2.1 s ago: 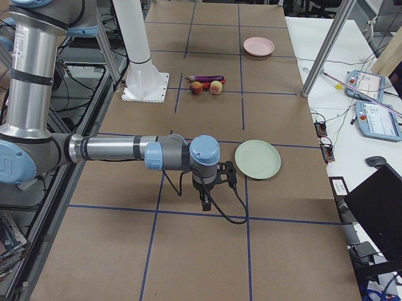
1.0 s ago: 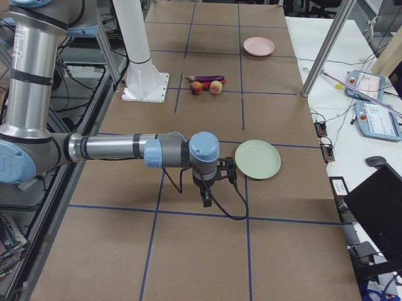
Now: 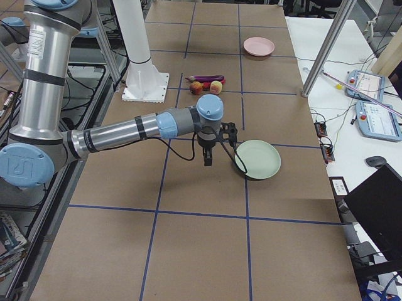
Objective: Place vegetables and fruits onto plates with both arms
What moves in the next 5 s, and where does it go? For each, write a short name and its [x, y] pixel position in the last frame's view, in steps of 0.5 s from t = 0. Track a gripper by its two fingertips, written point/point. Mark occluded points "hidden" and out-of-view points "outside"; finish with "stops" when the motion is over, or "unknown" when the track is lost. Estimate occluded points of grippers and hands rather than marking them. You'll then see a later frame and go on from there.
red pomegranate: [196, 88] hidden hidden [196, 88] [196, 88] [196, 88] [200, 94] [214, 114] [227, 134] [239, 149] [247, 159]
robot's left gripper: outside outside outside/[218, 0] outside/[218, 1] outside/[218, 2] outside/[218, 2] [220, 2]/[217, 6] [223, 17]/[220, 20] [218, 43]/[216, 45] [204, 67]/[201, 71] [194, 75]/[191, 82]
robot's right gripper: [206, 143]/[207, 161] [210, 104]/[207, 119] [202, 80]/[198, 92] [200, 77]/[197, 87] [197, 81]/[195, 90] [199, 83]/[197, 92] [200, 83]/[198, 92] [202, 96]/[201, 105] [224, 124]/[225, 133] [246, 151]/[250, 161] [251, 152]/[256, 164]

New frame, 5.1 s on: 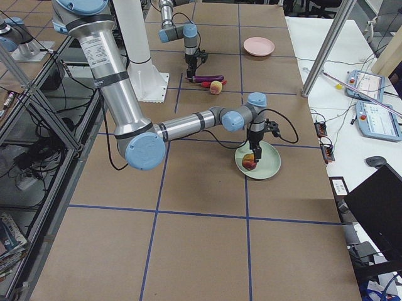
yellow-pink peach: [215, 88] [215, 88] [215, 88] [215, 88] [215, 88] [215, 88] [219, 91] [231, 102] [242, 113] [257, 140] [264, 152]
purple eggplant: [206, 79] [214, 74] [232, 57] [250, 40] [254, 40] [257, 40] [260, 40] [260, 43] stops
robot's left gripper: [194, 77]/[191, 82] [199, 77]/[198, 79] [225, 57]/[225, 59] [239, 44]/[238, 46] [241, 42]/[241, 45] [242, 42]/[242, 45] [247, 44]/[247, 47] [251, 42]/[250, 49] [240, 51]/[240, 56] [226, 66]/[227, 71] [216, 76]/[216, 83]
robot's right gripper: [251, 150]/[256, 162] [243, 133]/[246, 146] [219, 102]/[217, 114] [211, 86]/[205, 97] [214, 82]/[207, 92] [217, 81]/[211, 90] [219, 82]/[214, 91] [226, 83]/[221, 91] [243, 112]/[241, 120] [258, 142]/[257, 151] [266, 147]/[266, 159]

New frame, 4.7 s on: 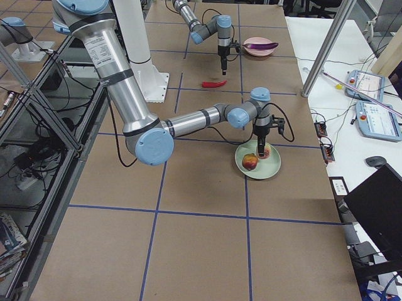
red chili pepper: [214, 84] [214, 84] [214, 84] [235, 63] [256, 44] [267, 35] [262, 41] [258, 45] stops
robot's left gripper: [222, 70]/[223, 76] [211, 79]/[211, 86] [206, 84]/[205, 89] [224, 68]/[225, 70] [251, 42]/[251, 44] [259, 34]/[258, 37] [254, 29]/[251, 36] [244, 15]/[240, 21] outside/[237, 0] outside outside
robot's right gripper: [262, 147]/[262, 156] [268, 146]/[268, 158] [269, 144]/[269, 156] [258, 129]/[257, 143] [241, 127]/[239, 143] [236, 129]/[233, 145] [231, 129]/[227, 146] [222, 154]/[221, 173] [208, 176]/[208, 197] [200, 173]/[200, 195] [200, 176]/[201, 198]

